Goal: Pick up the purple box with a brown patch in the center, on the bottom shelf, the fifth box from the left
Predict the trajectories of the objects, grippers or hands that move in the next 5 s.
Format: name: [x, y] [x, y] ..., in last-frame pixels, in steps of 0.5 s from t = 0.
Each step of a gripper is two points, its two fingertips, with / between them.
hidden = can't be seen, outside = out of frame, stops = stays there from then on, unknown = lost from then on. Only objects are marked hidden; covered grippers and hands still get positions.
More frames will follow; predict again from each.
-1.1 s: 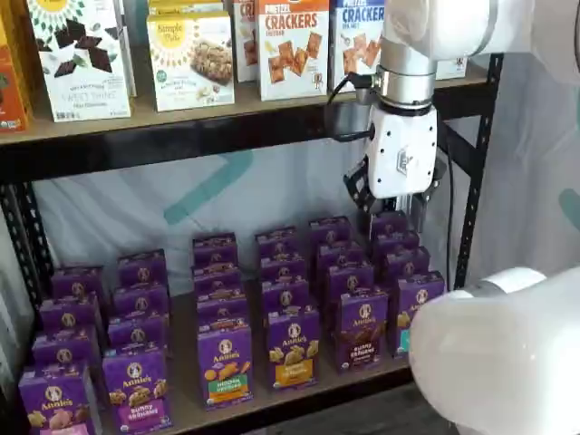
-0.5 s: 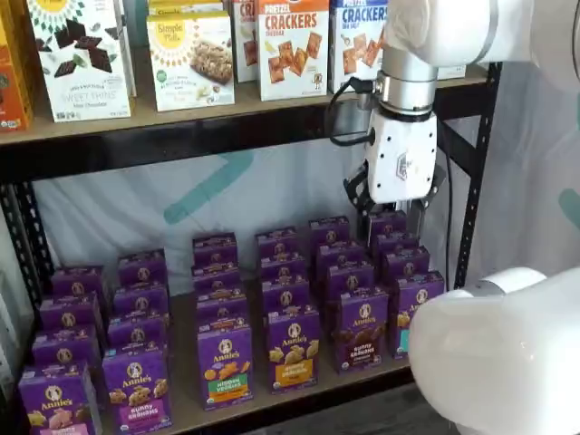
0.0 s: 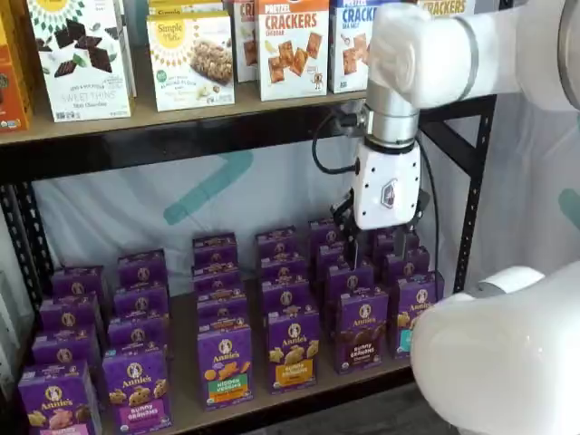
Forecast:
robot gripper: [352, 268]/[400, 260] [343, 291]/[388, 283] [341, 307]/[385, 297] [345, 319]/[391, 308] [340, 321]/[385, 311] [338, 319]/[382, 309] [339, 317]/[382, 308] [343, 313]/[382, 303] [342, 310]/[380, 301] [343, 306]/[378, 298] [346, 305]/[382, 296]

